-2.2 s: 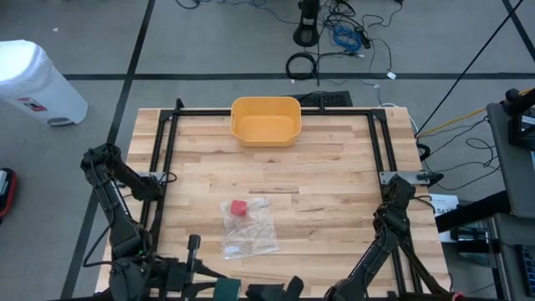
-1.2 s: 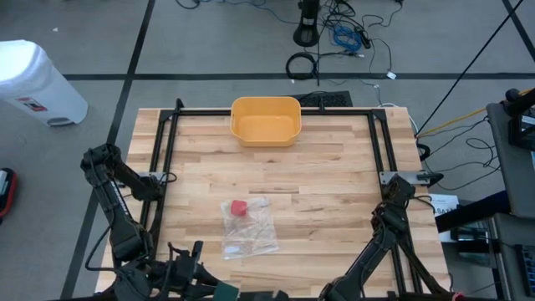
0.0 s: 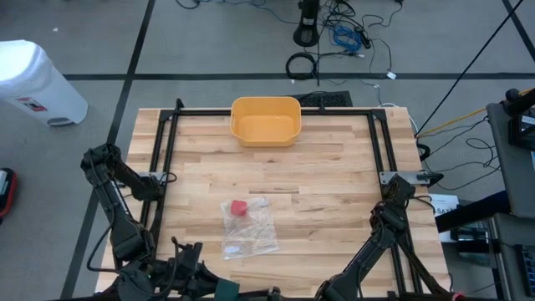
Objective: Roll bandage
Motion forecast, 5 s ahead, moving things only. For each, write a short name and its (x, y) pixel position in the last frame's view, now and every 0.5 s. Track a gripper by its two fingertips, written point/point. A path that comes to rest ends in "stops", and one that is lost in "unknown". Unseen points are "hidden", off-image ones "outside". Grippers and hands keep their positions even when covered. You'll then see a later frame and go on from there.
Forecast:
green bandage roll: (227, 292) (227, 290) (227, 291) (231, 297) (228, 299) (220, 291) (216, 287) (216, 292) stops
robot's left gripper: (227, 285)/(227, 288) (228, 283)/(227, 286) (229, 276)/(228, 288) (224, 280)/(220, 299) (213, 275)/(211, 293) (202, 285)/outside (198, 282)/(196, 299) (201, 286)/outside (206, 290)/outside stops
robot's right gripper: (236, 294)/(233, 298) (233, 291)/(231, 293) (232, 294)/(231, 294) (236, 299)/(235, 299) (234, 298)/(234, 297) (227, 285)/(228, 281) (225, 281)/(226, 277) (223, 288)/(224, 285) stops

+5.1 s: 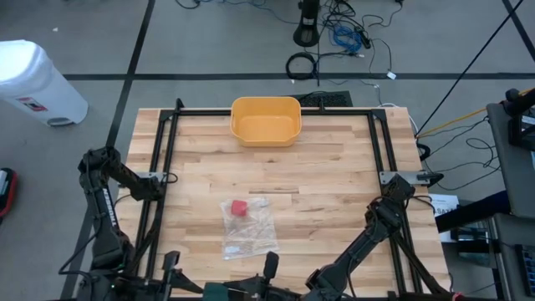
robot's left gripper: (206, 293)/outside (206, 293)/outside (209, 290)/outside (211, 289)/outside (211, 293)/(210, 299) (211, 295)/(210, 299) (210, 299)/outside outside outside outside outside
robot's right gripper: (222, 287)/(223, 283) (221, 285)/(222, 282) (219, 280)/(220, 276) (219, 280)/(220, 276) (219, 280)/(220, 276) (223, 283)/(225, 278) outside outside outside outside outside

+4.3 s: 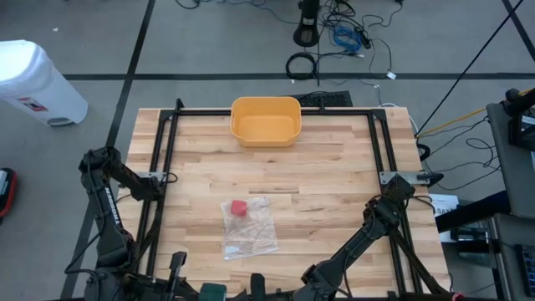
robot's right gripper: outside outside (211, 298)/(211, 298) (211, 276)/(211, 276) (214, 276)/(214, 275) (222, 261)/(225, 256) outside outside outside outside outside/(206, 299)

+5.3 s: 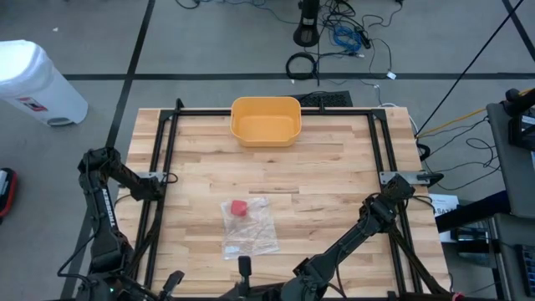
robot's right gripper: outside (206, 299)/(206, 299) outside outside outside outside outside outside outside (223, 272)/(223, 272) (212, 294)/(212, 293)

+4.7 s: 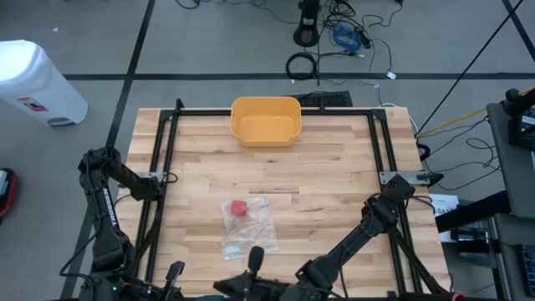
green bandage roll: (211, 299) (210, 299) (209, 299) (210, 297) (212, 297) (214, 296) (214, 296) (216, 295) (217, 294) (220, 294) (240, 296)
robot's left gripper: outside outside outside outside outside outside outside outside outside outside (205, 290)/outside
robot's right gripper: (214, 283)/(214, 283) (211, 299)/(211, 299) outside outside outside outside outside/(223, 298) outside/(216, 296) outside outside outside

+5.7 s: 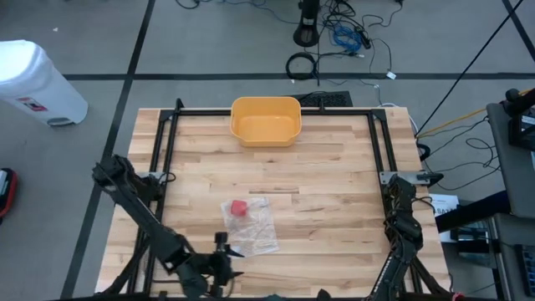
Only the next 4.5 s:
robot's left gripper: (244, 257)/(243, 272) (251, 250)/(251, 269) (252, 247)/(252, 266) (251, 249)/(251, 267) (249, 254)/(249, 272) (252, 253)/(252, 271) (252, 252)/(252, 270) (254, 248)/(254, 266) (254, 242)/(255, 259) (253, 237)/(255, 252)
robot's right gripper: outside outside outside/(270, 299) stops

